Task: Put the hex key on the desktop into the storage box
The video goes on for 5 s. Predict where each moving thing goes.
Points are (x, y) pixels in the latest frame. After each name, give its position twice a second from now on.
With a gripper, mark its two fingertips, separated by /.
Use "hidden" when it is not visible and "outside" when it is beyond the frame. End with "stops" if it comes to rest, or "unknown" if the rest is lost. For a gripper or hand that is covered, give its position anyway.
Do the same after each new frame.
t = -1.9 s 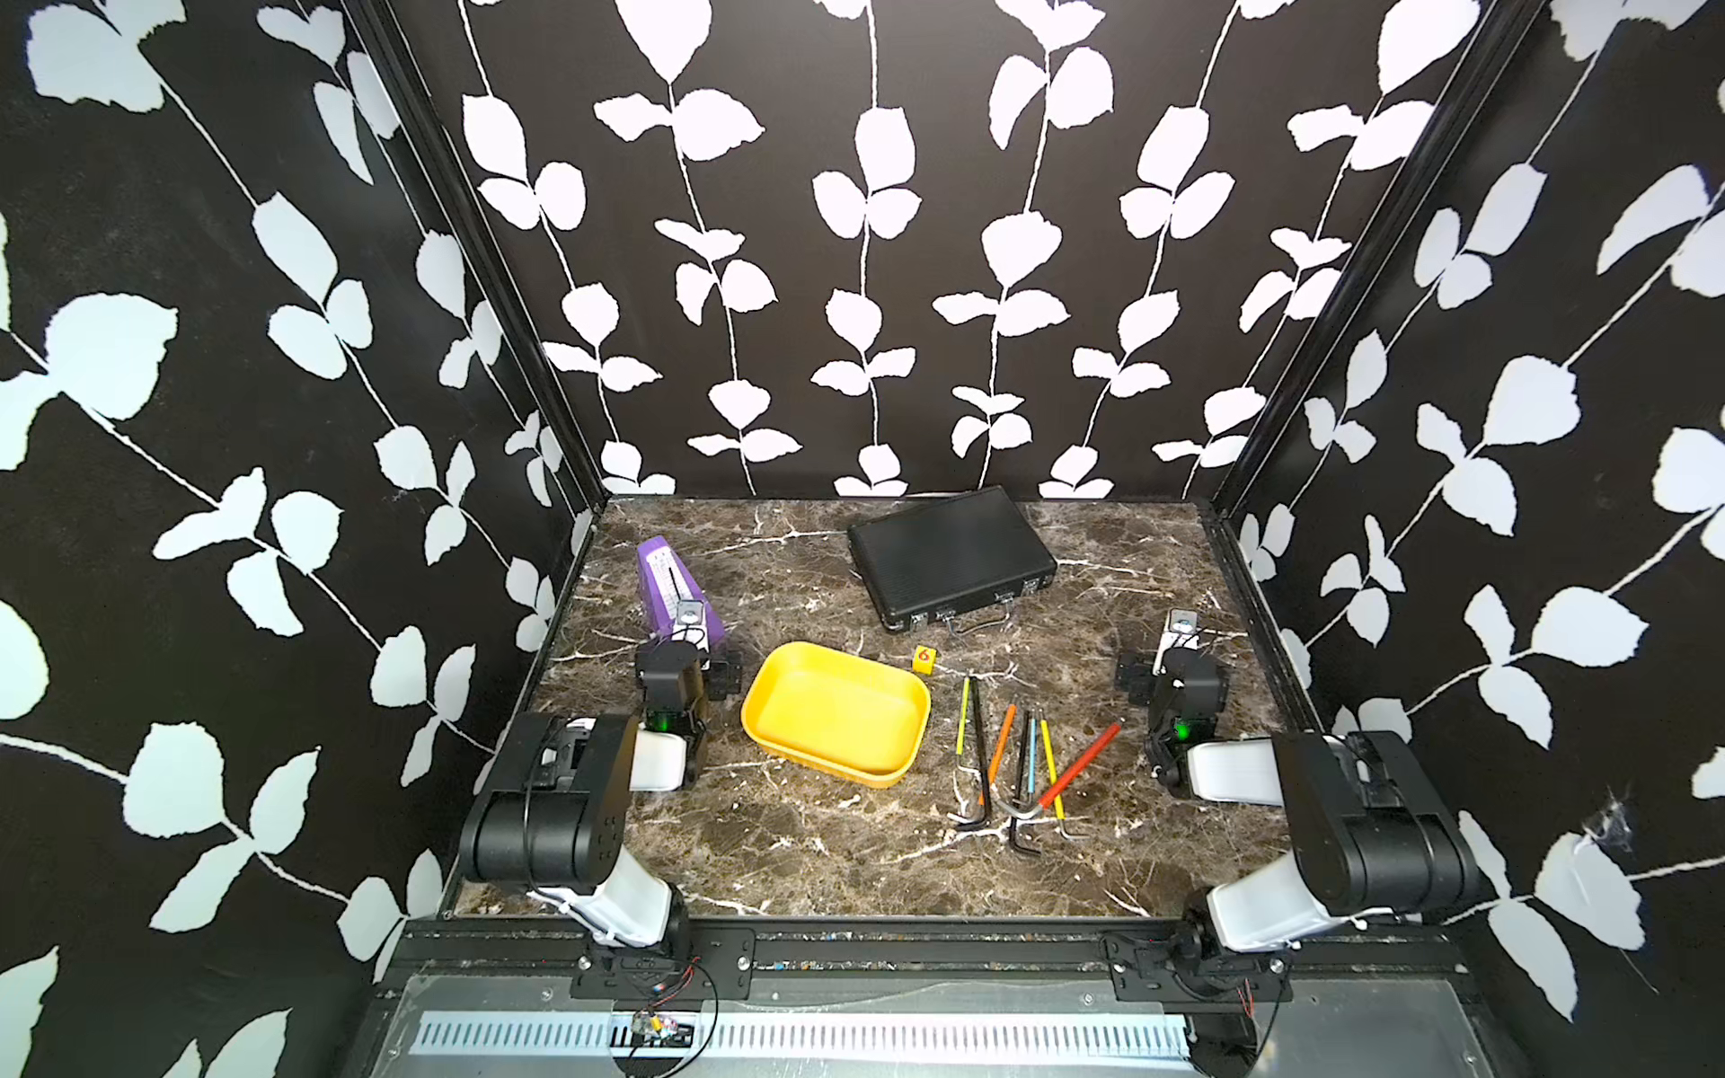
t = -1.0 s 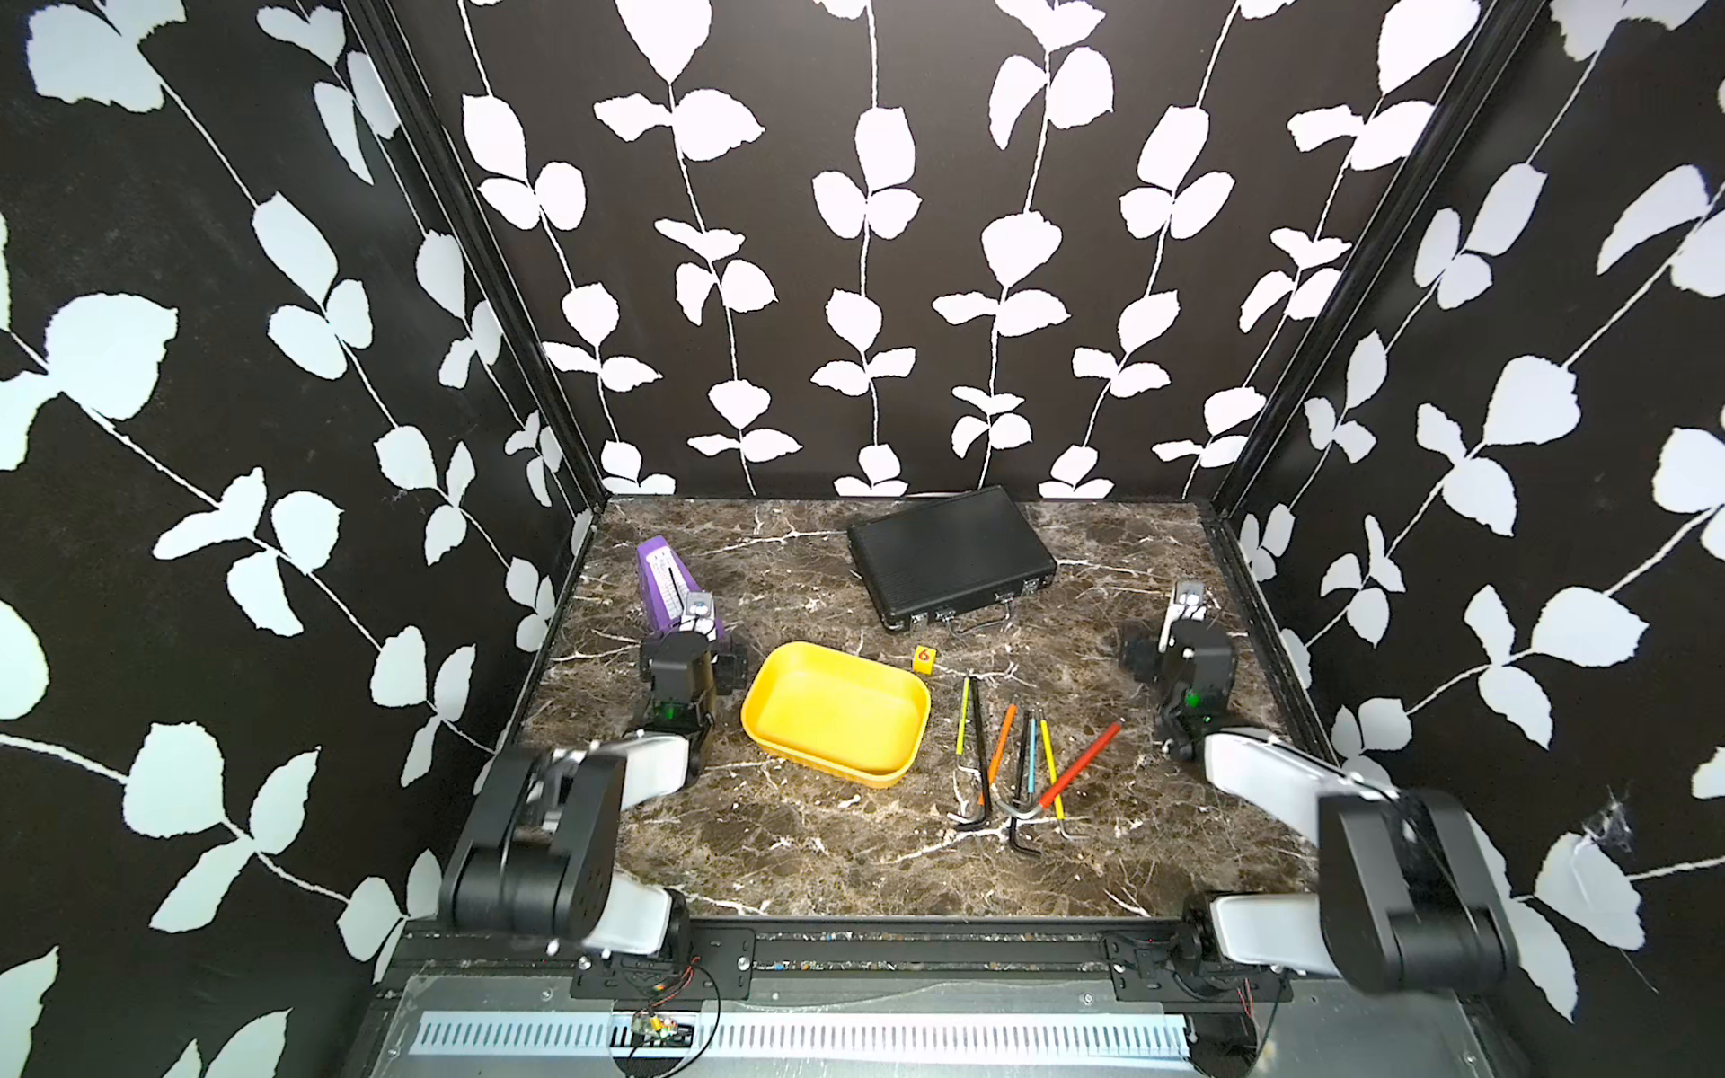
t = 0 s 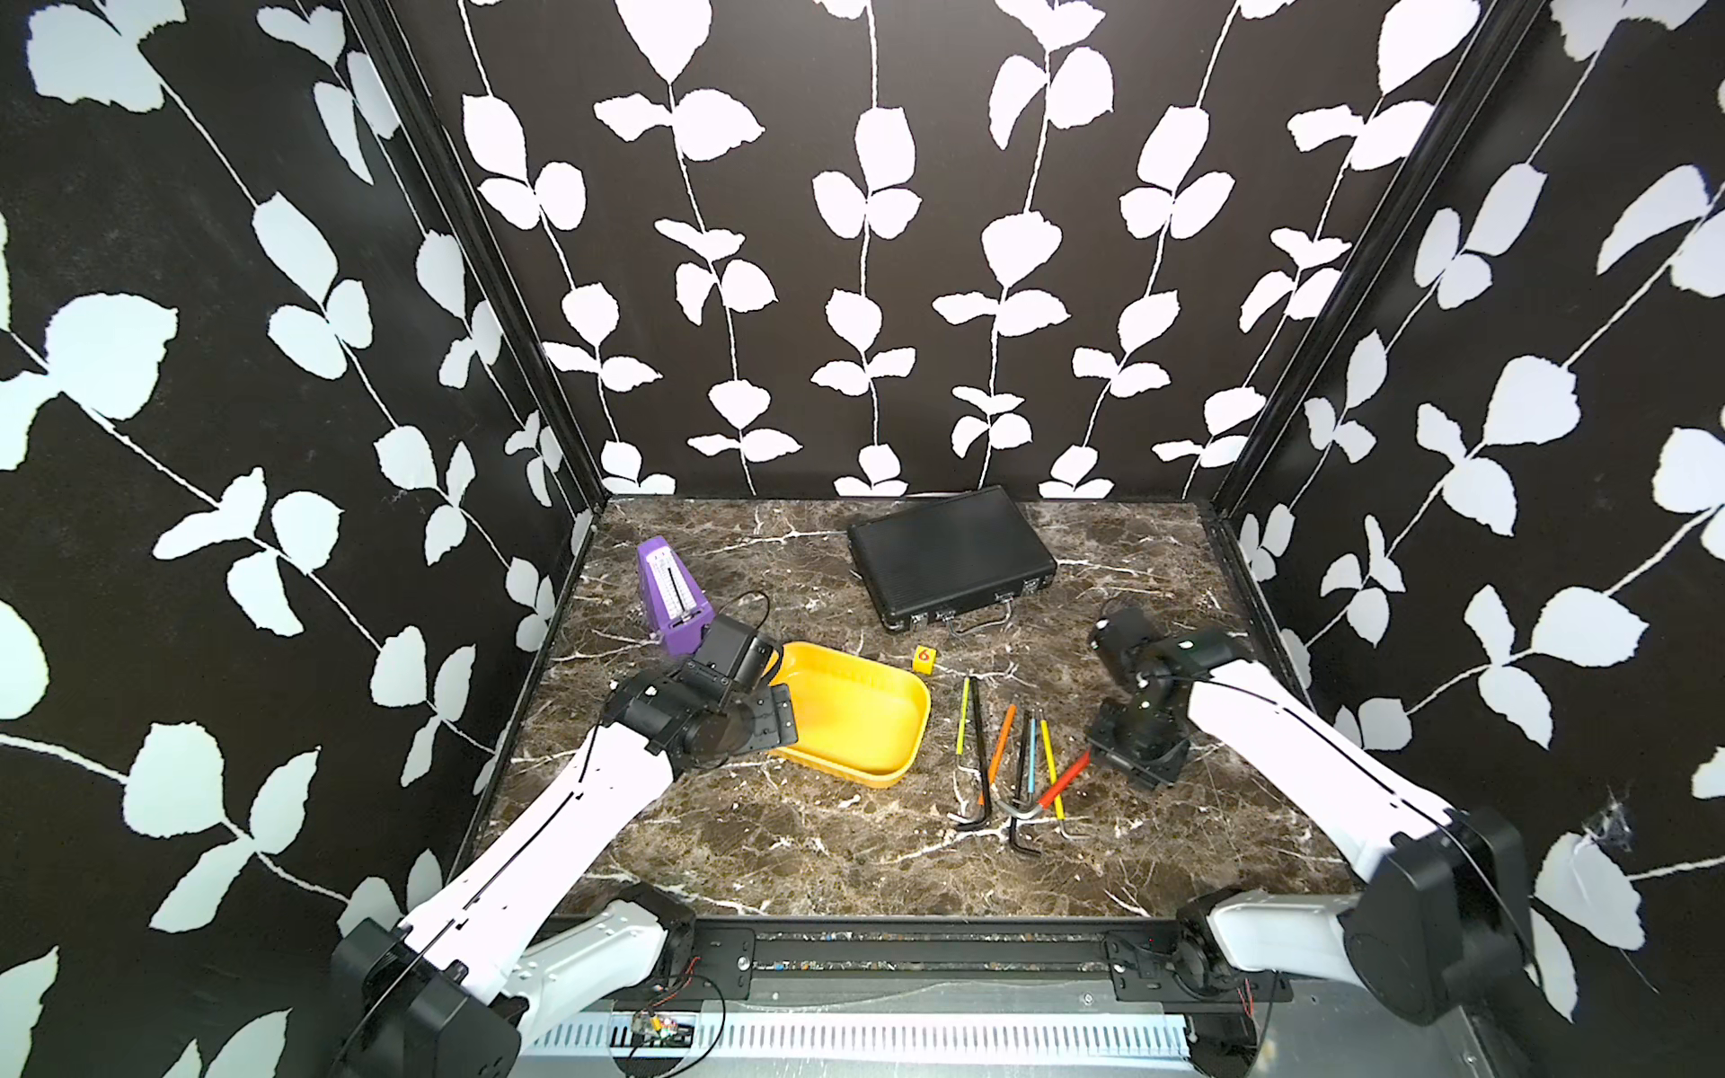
red hex key: (1073, 773) (1073, 773) (1073, 773) (1074, 772) (1022, 702) (931, 630) (872, 669) (849, 691) (849, 703) stops
left gripper: (787, 690)/(795, 738) (782, 701)/(787, 749) (782, 701)/(787, 752) (782, 701)/(787, 752) (764, 708)/(769, 759) (736, 720)/(741, 771) (722, 729)/(726, 779) stops
right gripper: (1094, 747)/(1164, 784) (1054, 768)/(1118, 800) (1048, 765)/(1108, 798) (1063, 769)/(1094, 784) (1024, 721)/(1040, 722) (943, 668)/(957, 661) (887, 693)/(897, 682) (864, 709)/(872, 695) (862, 720)/(870, 704) (867, 723)/(877, 707) (903, 701)/(922, 686)

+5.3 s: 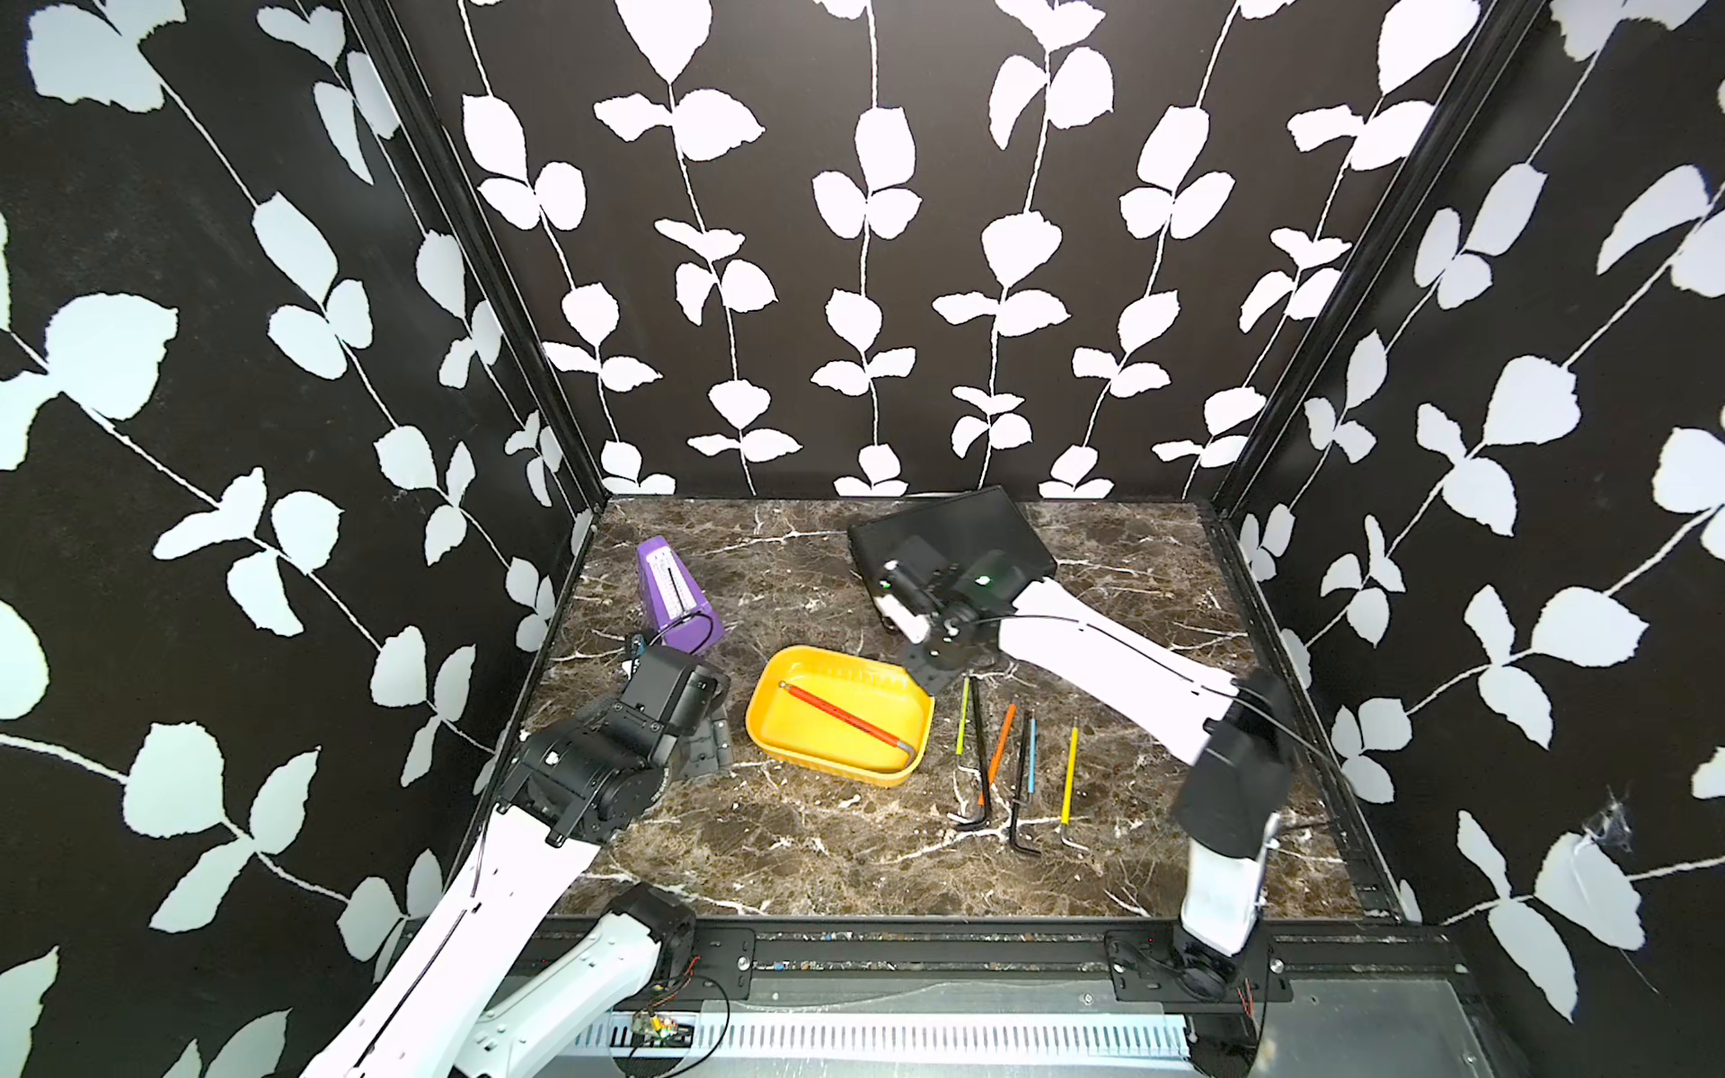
yellow hex key: (1070, 776) (1070, 776) (1070, 776) (1069, 775) (1068, 773) (1069, 749) (1009, 693) (893, 672) (845, 706) (837, 732) (836, 737)
right gripper: (924, 687)/(949, 674) (997, 755)/(1027, 752) (1048, 786)/(1078, 788) (1057, 791)/(1084, 794) (1058, 789)/(1080, 791) (1061, 768)/(1074, 768) (1010, 717)/(1022, 714) (905, 696)/(915, 687) (856, 725)/(863, 714) (848, 745)/(855, 733) (848, 740)/(860, 723)

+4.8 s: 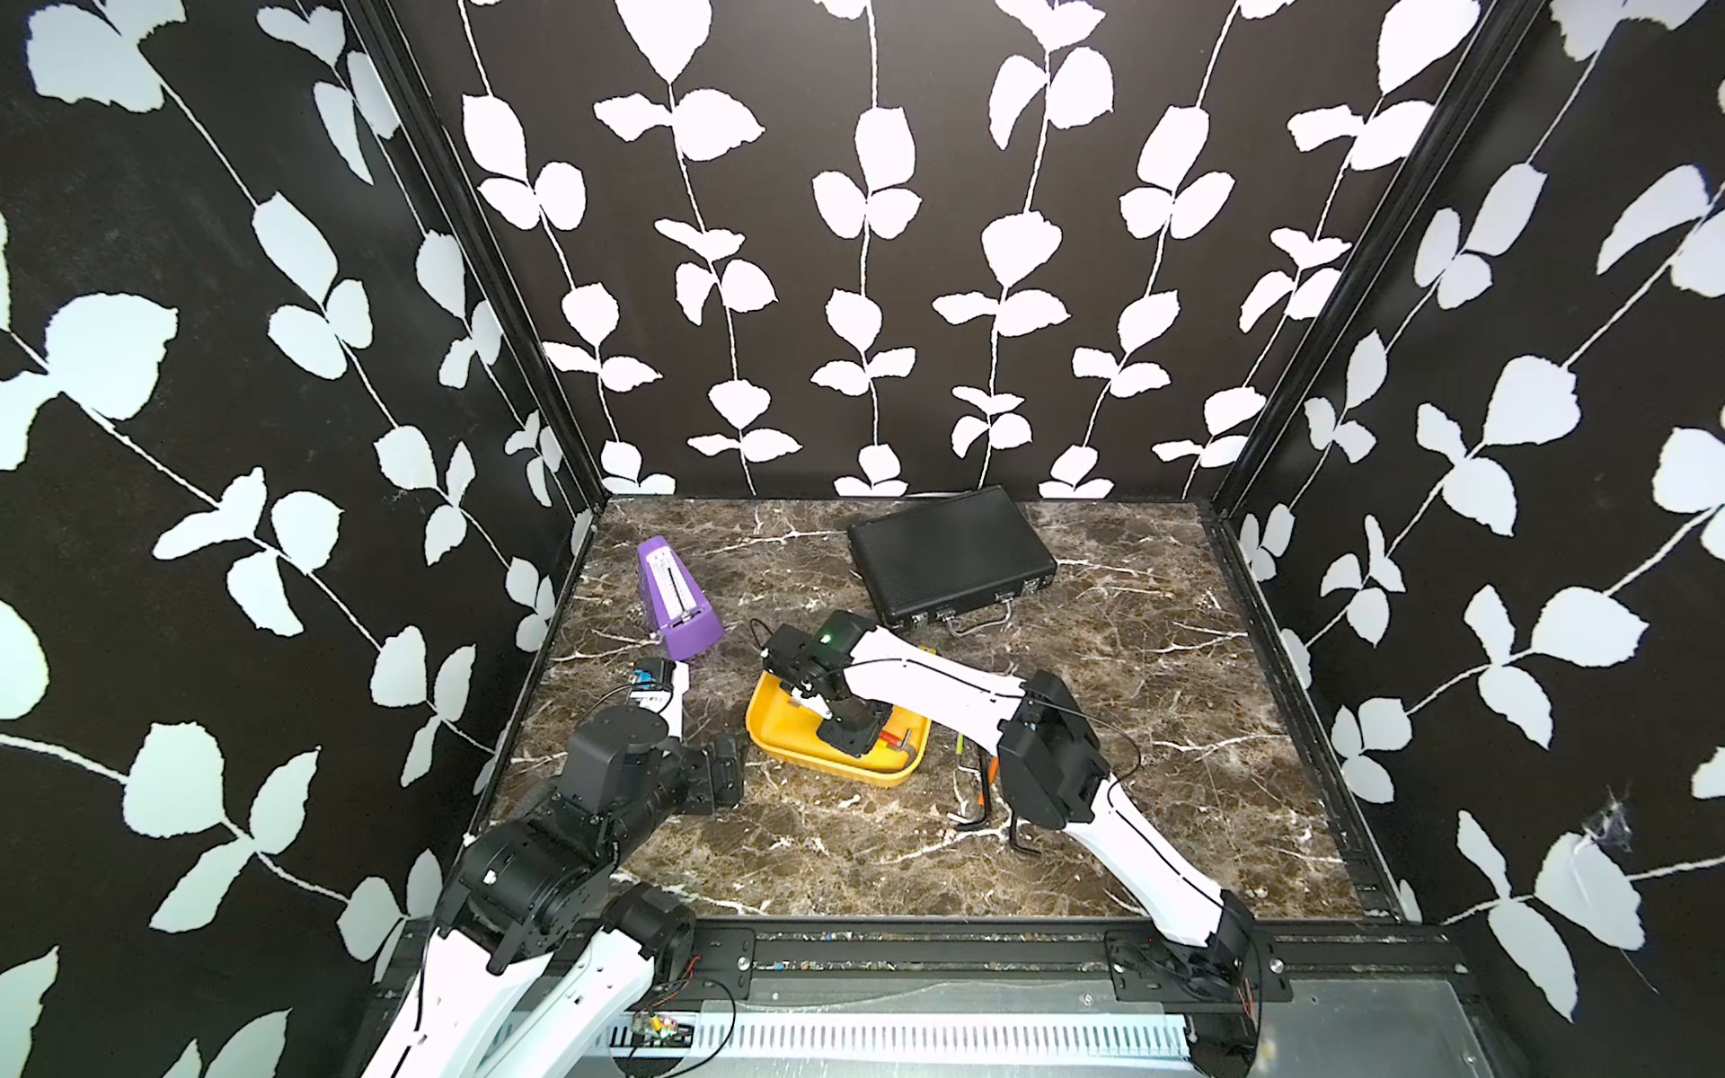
light blue hex key: hidden (1030, 760) (1030, 760) (1030, 760) (1030, 760) (1030, 760) (1030, 760) (1032, 758) (1042, 748) (1041, 701) (948, 644)
right gripper: (846, 749)/(857, 733) (852, 725)/(865, 709) (1016, 714)/(1040, 711) (1035, 755)/(1059, 757) (1028, 769)/(1053, 772) (1025, 773)/(1049, 776) (1024, 769)/(1046, 769) (1027, 768)/(1039, 768) (1036, 761)/(1047, 761) (1038, 721)/(1048, 721) (957, 670)/(968, 663)

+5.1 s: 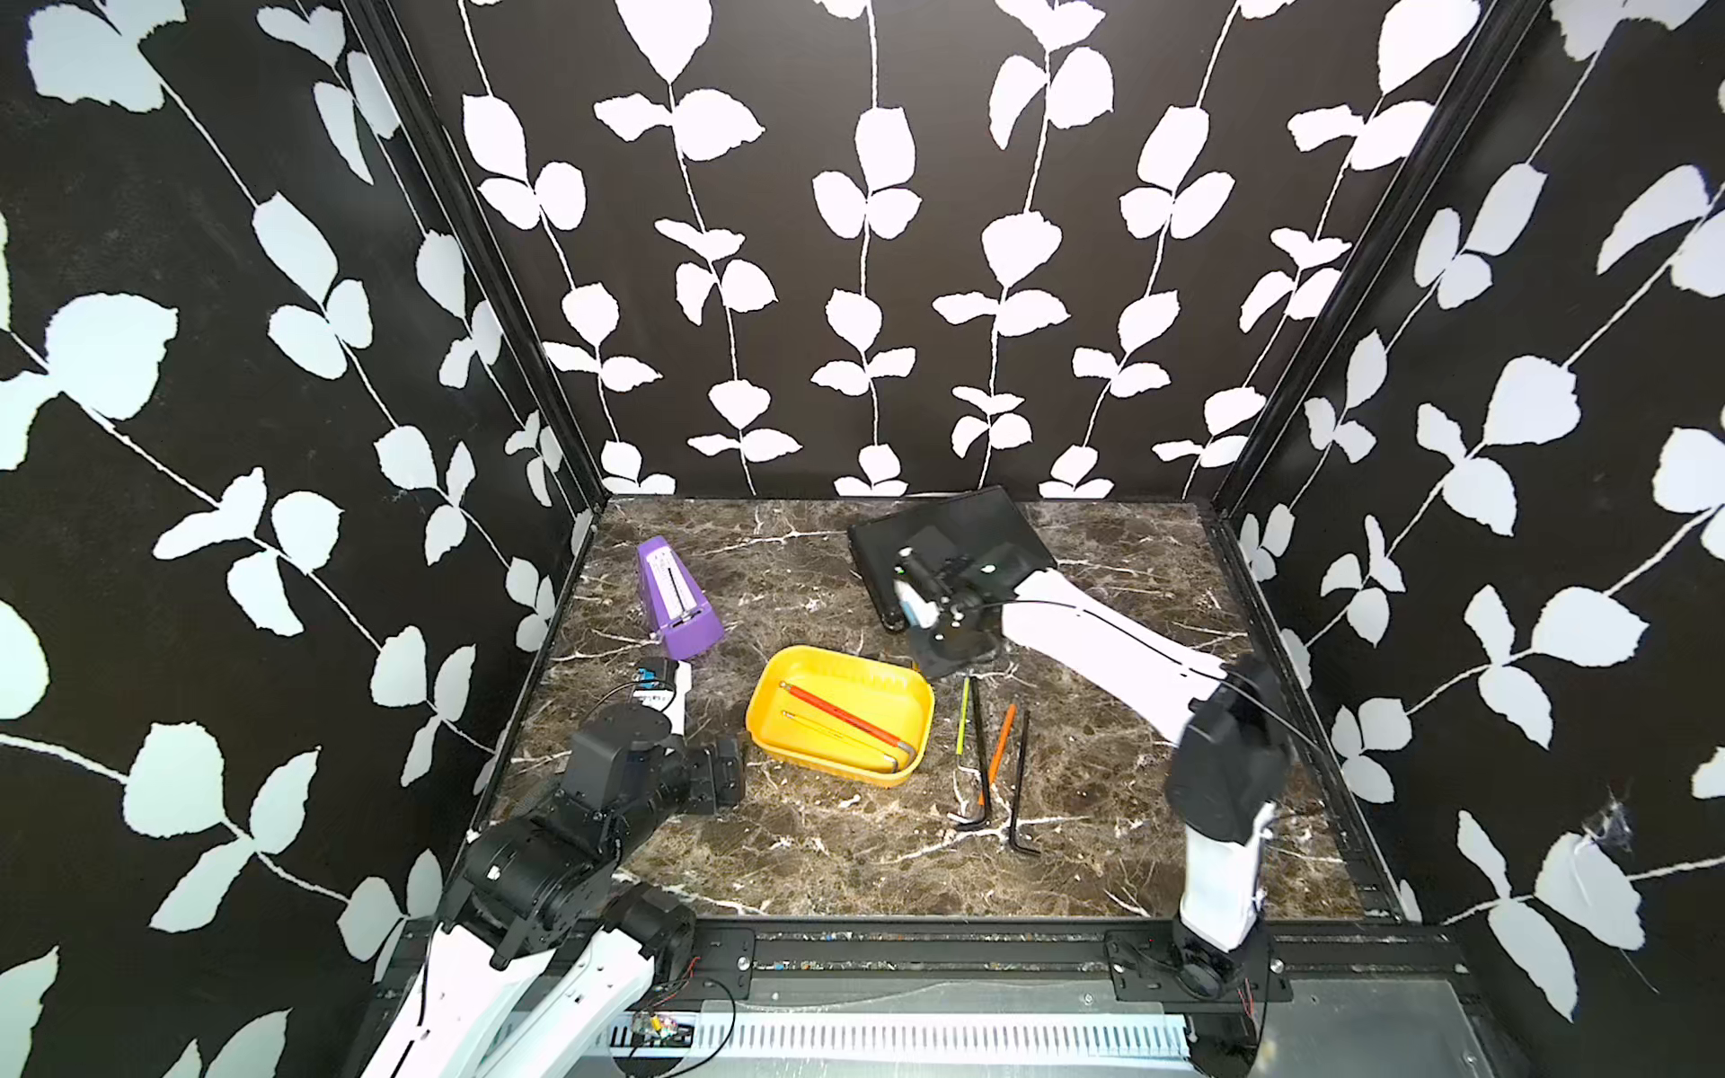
light blue hex key: (933, 636) (852, 682) (842, 713) (844, 728) stops
right gripper: (943, 663)/(954, 655) (860, 703)/(868, 695) (848, 731)/(854, 720) (848, 740)/(855, 727) (864, 734)/(879, 716) (948, 705)/(970, 694) (1027, 768)/(1051, 771) (1016, 772)/(1040, 778) stops

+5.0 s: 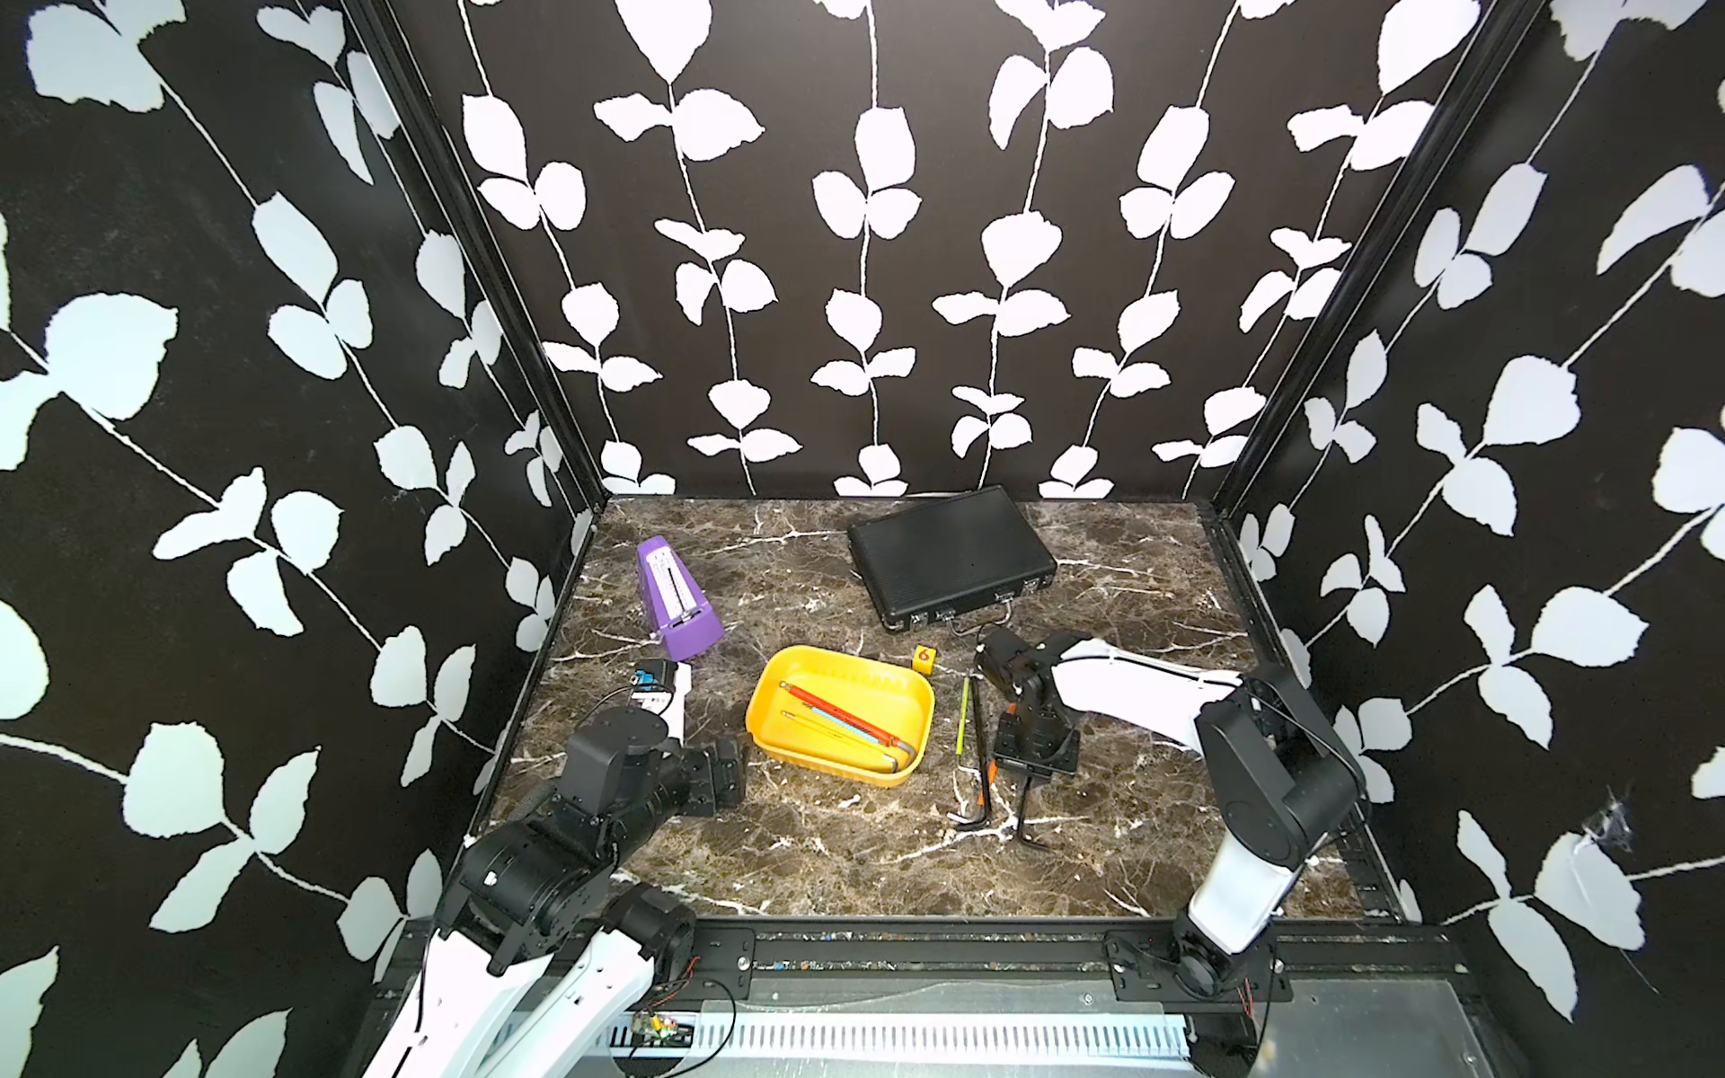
thin black hex key: (1027, 773) (1003, 663) (898, 644) (861, 687) (843, 721) (840, 735) stops
right gripper: (1022, 765)/(1035, 765) (997, 674)/(1011, 671) (895, 660)/(906, 652) (857, 696)/(865, 686) (837, 729)/(845, 719) (833, 743)/(843, 730) (830, 751)/(841, 735) (893, 713)/(910, 699) (1003, 746)/(1028, 746) (985, 757)/(1012, 757) (973, 754)/(1001, 754)

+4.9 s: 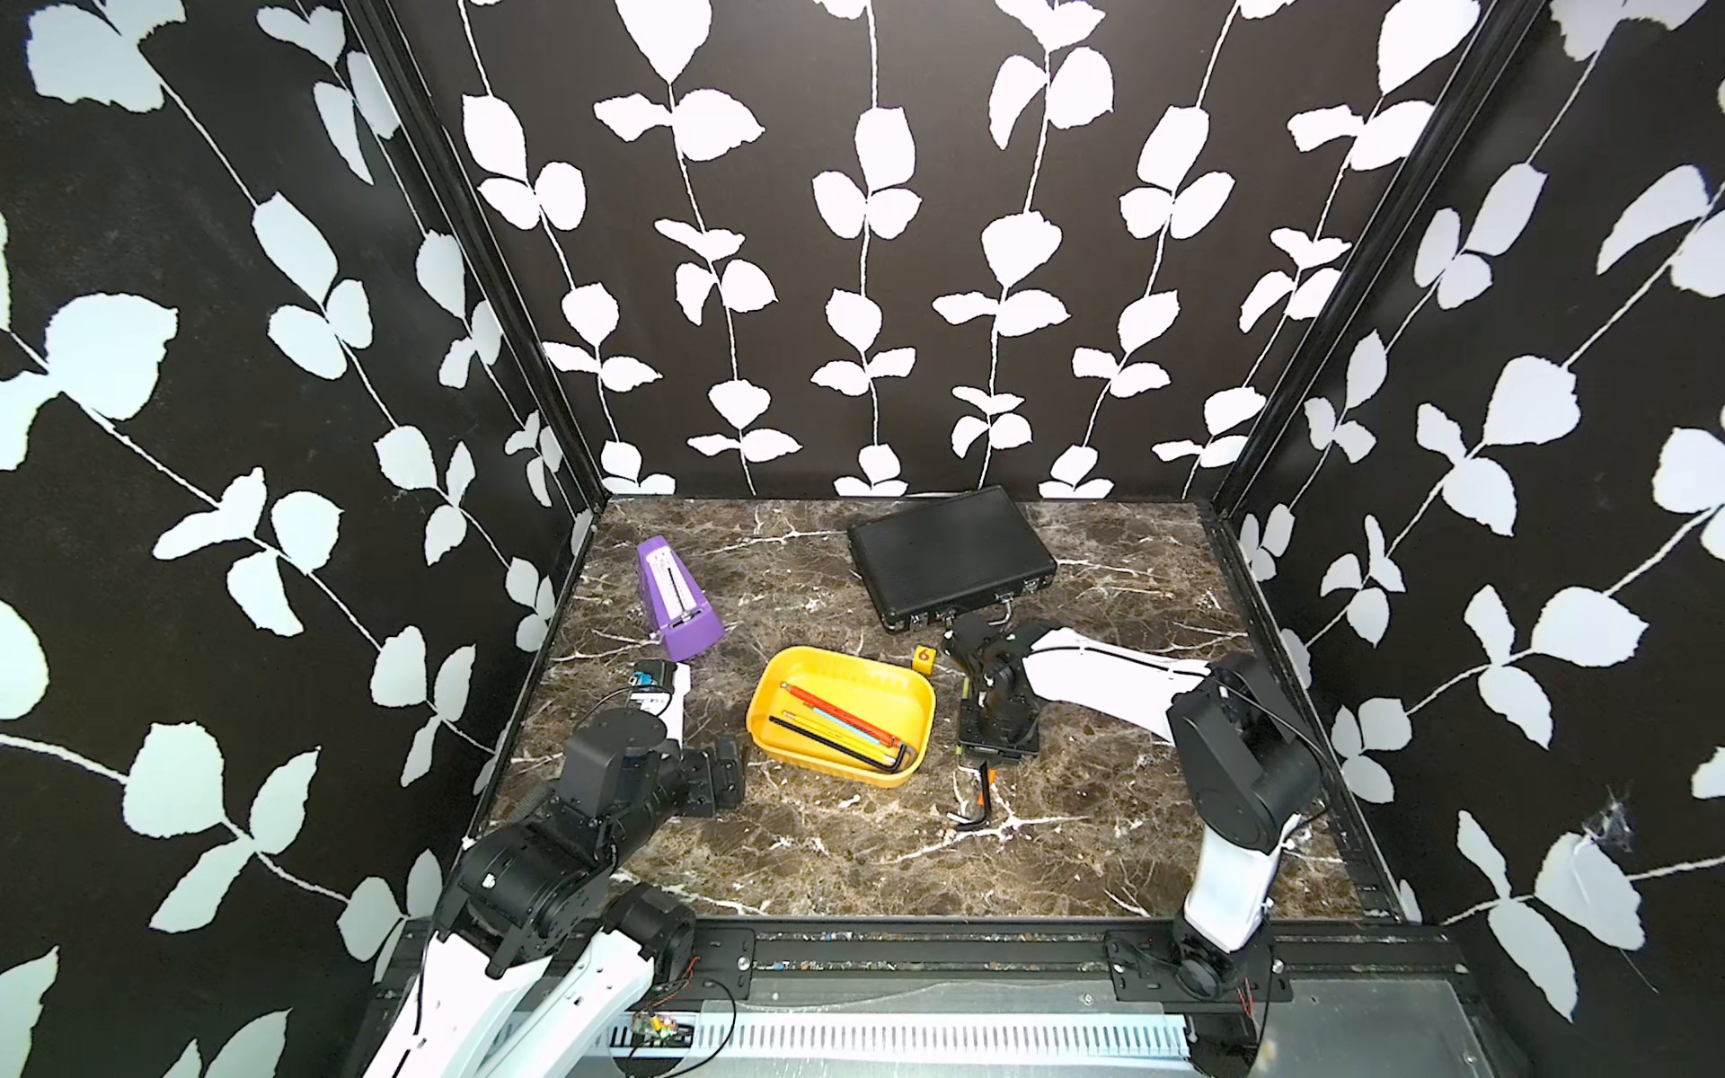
thick black hex key: (978, 757) (976, 752) (984, 744) (955, 675) (867, 680) (844, 700) (844, 710) (844, 721) stops
right gripper: (973, 755)/(1003, 755) (973, 749)/(989, 749) (978, 741)/(995, 741) (957, 677)/(973, 670) (875, 689)/(886, 677) (854, 708)/(862, 695) (852, 718)/(860, 705) (849, 727)/(857, 713) (847, 732)/(859, 712) (877, 687)/(895, 668) (985, 689)/(1011, 686)

